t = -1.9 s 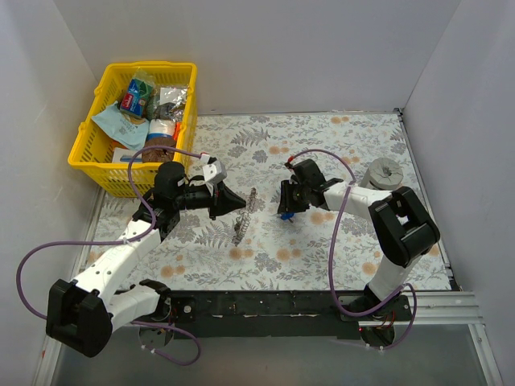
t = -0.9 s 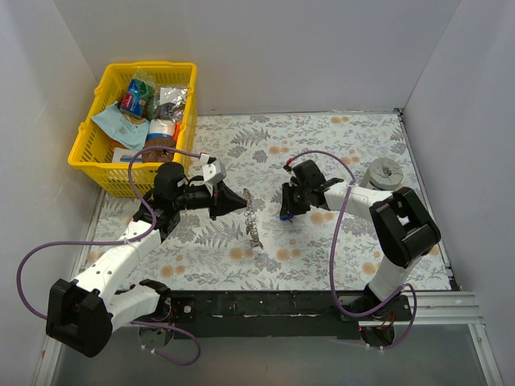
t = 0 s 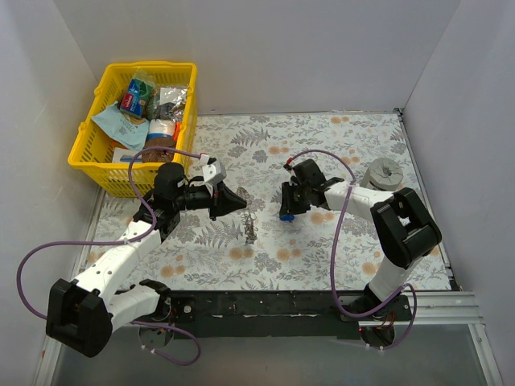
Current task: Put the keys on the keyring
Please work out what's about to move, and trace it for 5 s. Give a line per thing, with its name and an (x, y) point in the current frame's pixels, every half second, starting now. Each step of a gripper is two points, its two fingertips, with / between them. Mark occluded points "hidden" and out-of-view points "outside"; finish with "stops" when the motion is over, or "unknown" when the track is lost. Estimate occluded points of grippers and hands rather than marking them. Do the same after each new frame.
key with blue tag: (286, 217) (286, 216) (283, 219) (283, 219) (281, 222) (280, 224) (279, 227) (270, 224) (270, 220) (268, 220) (262, 216)
robot's right gripper: (280, 214)/(285, 213) (279, 212)/(282, 212) (277, 214)/(277, 214) (274, 211)/(282, 209) (275, 218)/(282, 216) (276, 218)/(276, 218) (271, 218)/(271, 218) (272, 221)/(272, 221) (268, 211)/(268, 211) (268, 212)/(268, 212) (264, 210)/(264, 210)

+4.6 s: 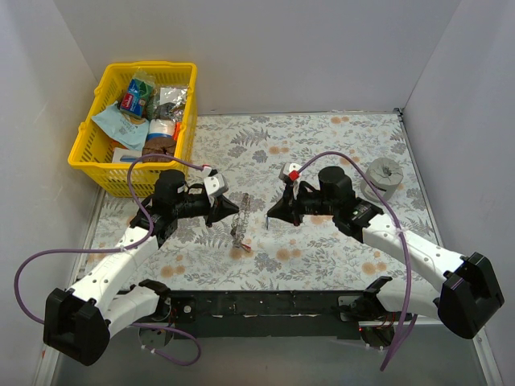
large metal keyring with keys: (241, 221) (243, 222) (243, 222) (243, 224) (242, 225) (243, 228) (243, 228) (244, 226) (244, 229) stops
key with blue tag: (267, 220) (260, 214) (250, 217) (248, 217) (248, 217) (248, 224) (247, 223) (247, 223) (246, 227) stops
robot's left gripper: (238, 208)/(239, 210) (240, 209)/(241, 211) (241, 209)/(241, 211) (241, 211)/(242, 213) (241, 211)/(242, 213) (241, 214)/(241, 216) (241, 213)/(241, 215) (241, 214)/(241, 216) (241, 216)/(242, 218) stops
robot's right gripper: (267, 213)/(267, 213) (260, 208)/(260, 208) (249, 209)/(249, 209) (246, 208)/(246, 208) (245, 208)/(245, 208) (246, 205)/(246, 205) (247, 205)/(247, 205) (252, 222)/(257, 208) (252, 224)/(253, 208) (251, 225)/(249, 214) (247, 223)/(246, 212)

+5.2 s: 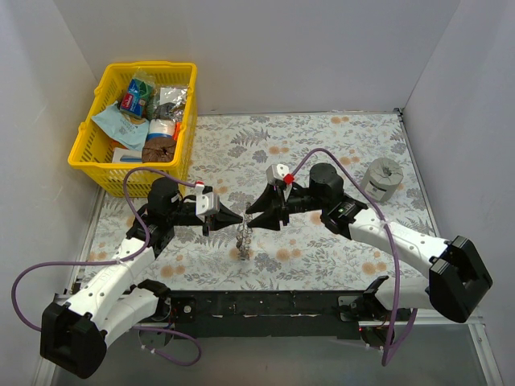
large metal keyring with keys: (245, 232) (245, 230) (245, 230) (250, 235) (258, 237) (246, 234) (247, 233) (269, 238) (278, 242) stops
key with blue tag: (246, 231) (247, 230) (247, 230) (252, 232) (261, 234) (250, 230) (249, 234) (267, 244) (273, 245) stops
robot's left gripper: (243, 218)/(243, 221) (243, 218)/(243, 221) (243, 218)/(243, 220) (240, 209)/(242, 224) (246, 206)/(247, 218) (241, 198)/(244, 212) (240, 197)/(244, 212) (250, 210)/(252, 224) (263, 223)/(263, 233) (265, 227)/(265, 234) (265, 229)/(265, 236)
robot's right gripper: (246, 224)/(245, 212) (244, 225)/(244, 218) (243, 217)/(243, 217) (250, 223)/(250, 223) (258, 224)/(258, 224) (244, 221)/(244, 221) (246, 228)/(246, 228) (262, 240)/(262, 240) stops

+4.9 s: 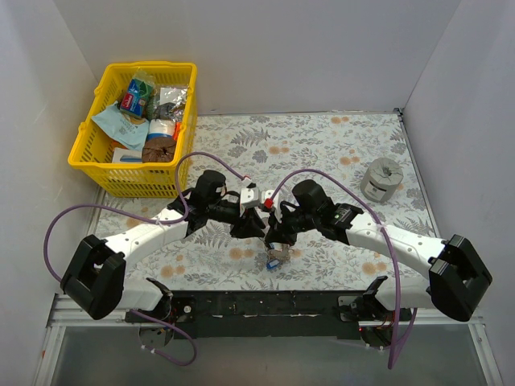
large metal keyring with keys: (277, 245) (274, 244) (273, 243) (273, 243) (272, 243) (271, 243) (271, 243) (270, 241) (267, 239) (264, 236) (262, 235)
key with blue tag: (272, 246) (270, 245) (269, 245) (269, 244) (269, 244) (269, 244) (269, 244) (269, 241) (268, 236) (267, 231) (266, 230)
robot's left gripper: (265, 228)/(265, 236) (262, 230)/(263, 239) (265, 226)/(265, 235) (263, 223)/(263, 232) (263, 227)/(263, 235) (264, 228)/(264, 236) (266, 230)/(266, 235) (267, 232)/(266, 234) (265, 226)/(266, 227) (260, 218)/(261, 221) (261, 220)/(261, 223)
robot's right gripper: (264, 240)/(264, 240) (264, 238)/(264, 238) (265, 238)/(265, 238) (265, 236)/(265, 236) (266, 236)/(266, 236) (265, 236)/(265, 236) (265, 236)/(265, 236) (265, 235)/(265, 235) (268, 233)/(271, 220) (274, 225)/(276, 213) (271, 225)/(271, 217)

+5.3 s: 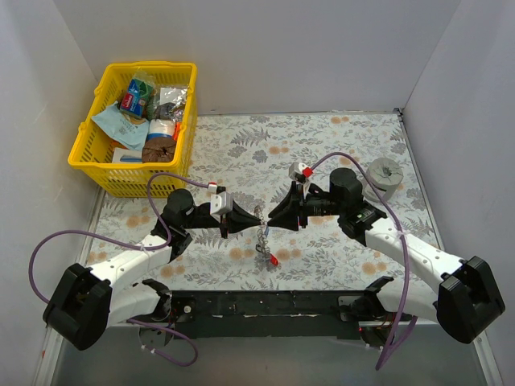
robot's right gripper: (267, 222)/(267, 216) (266, 221)/(266, 221) (265, 221)/(265, 221) (264, 222)/(264, 222) (262, 223)/(262, 223) (262, 226)/(263, 221) (268, 232)/(269, 215) (263, 229)/(262, 224) (261, 228)/(261, 224) (260, 225)/(260, 225) (266, 226)/(266, 226)

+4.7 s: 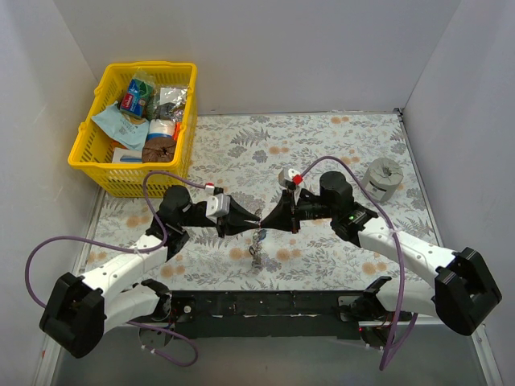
large metal keyring with keys: (257, 237) (269, 242) (281, 243) (281, 243) (282, 244) (281, 244) (281, 244) (282, 244) (282, 244) (273, 242) (257, 228)
key with blue tag: (262, 234) (272, 237) (280, 240) (281, 239) (282, 239) (282, 238) (282, 238) (282, 238) (282, 238) (275, 234) (266, 225)
robot's left gripper: (260, 219)/(260, 225) (263, 215)/(262, 230) (273, 224)/(272, 234) (279, 227)/(278, 234) (280, 226)/(279, 233) (280, 225)/(280, 231) (279, 223)/(279, 231) (278, 223)/(278, 229) (278, 227)/(278, 229) (275, 227)/(275, 229) (262, 214)/(262, 216)
robot's right gripper: (260, 224)/(260, 224) (271, 228)/(271, 228) (278, 231)/(278, 231) (278, 231)/(278, 231) (278, 230)/(278, 230) (278, 229)/(278, 229) (277, 229)/(277, 229) (277, 229)/(277, 229) (277, 229)/(277, 229) (277, 230)/(282, 216) (276, 230)/(279, 215)

